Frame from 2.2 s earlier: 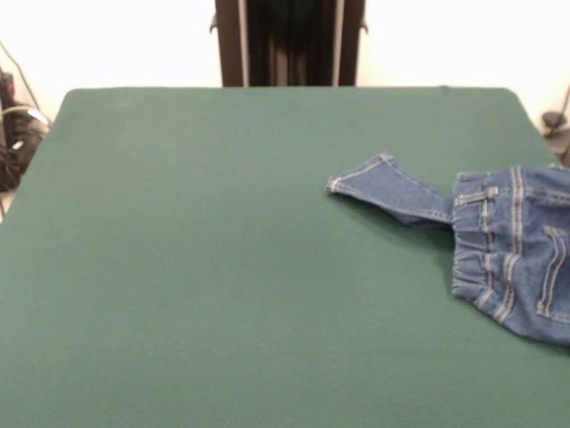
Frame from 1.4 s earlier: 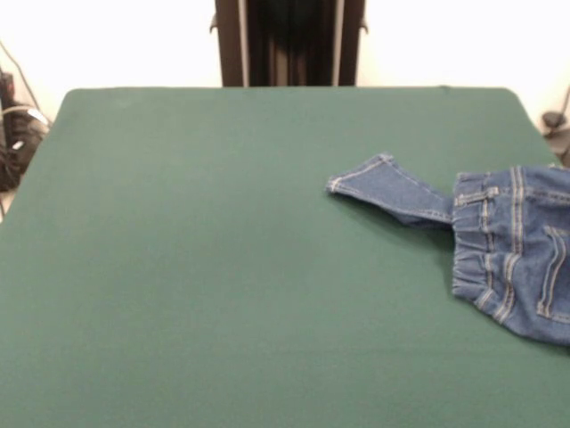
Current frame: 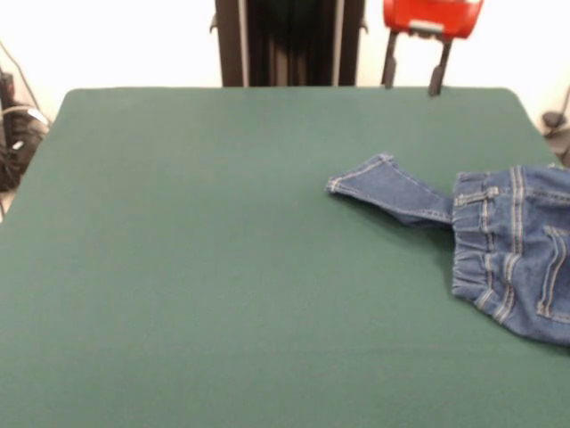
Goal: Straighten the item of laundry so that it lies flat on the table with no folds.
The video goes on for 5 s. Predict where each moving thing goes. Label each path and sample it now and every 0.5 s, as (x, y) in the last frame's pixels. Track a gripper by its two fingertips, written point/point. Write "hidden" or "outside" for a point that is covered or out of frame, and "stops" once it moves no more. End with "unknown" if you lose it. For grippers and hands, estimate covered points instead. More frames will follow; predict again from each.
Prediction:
red robot gripper with black fingers: (387, 87)/(433, 95) (376, 136)/(419, 143) (369, 169)/(409, 174) (368, 177)/(408, 183) (377, 182)/(406, 185) (390, 187)/(402, 188) (371, 188)/(384, 189) (328, 187)/(351, 191) (299, 184)/(340, 193) (295, 188)/(336, 197) (297, 193)/(334, 200)

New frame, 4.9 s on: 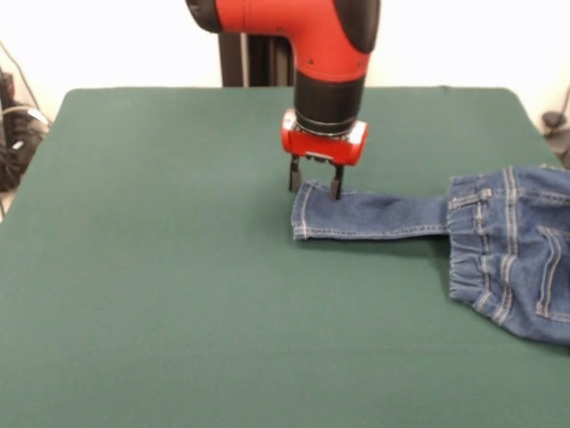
blue denim jeans: (503, 243) (502, 243) (502, 243) (497, 241) (468, 231) (409, 219) (330, 212) (279, 216) (240, 224) (195, 234) (191, 236)
red robot gripper with black fingers: (294, 192)/(335, 200) (310, 196)/(330, 201) (312, 196)/(328, 200) (298, 196)/(313, 199) (235, 191)/(248, 194) (149, 181)/(163, 185) (60, 188)/(76, 192) outside outside outside outside

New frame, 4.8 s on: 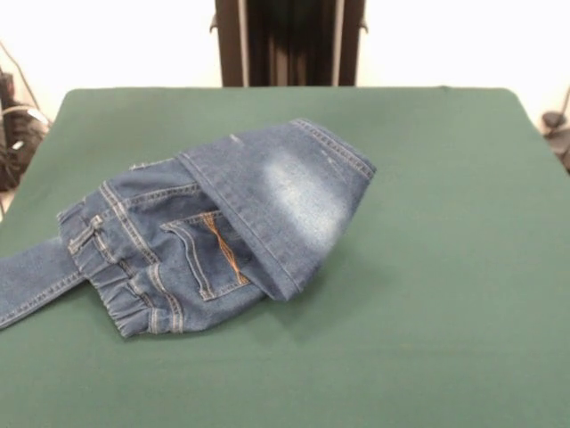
red robot gripper with black fingers: outside outside outside (24, 226)/(85, 223) (49, 224)/(107, 223) (92, 211)/(144, 212) (132, 181)/(183, 183) (150, 164)/(200, 166) (164, 168)/(212, 170) (171, 175)/(219, 178) (186, 175)/(232, 177)

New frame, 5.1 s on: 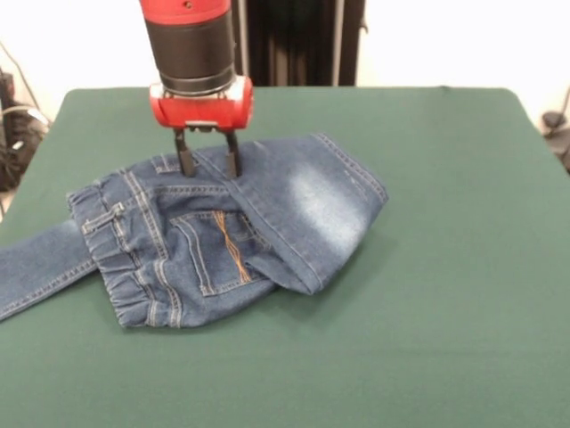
red robot gripper with black fingers: (189, 175)/(235, 177) (256, 149)/(304, 150) (293, 146)/(330, 146) (287, 172)/(320, 173) (282, 180)/(321, 182) (273, 169)/(319, 170) (249, 157)/(297, 166) (227, 195)/(273, 210) (224, 216)/(268, 231) (238, 209)/(281, 226) (273, 195)/(317, 213)

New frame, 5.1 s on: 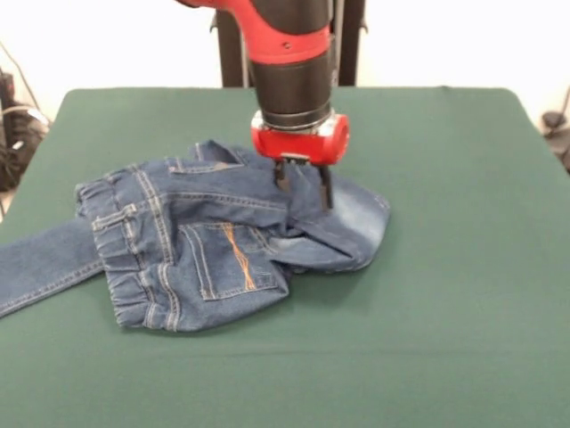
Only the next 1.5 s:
red robot gripper with black fingers: (283, 191)/(328, 209) (325, 207)/(351, 208) (342, 212)/(355, 213) (343, 211)/(356, 212)

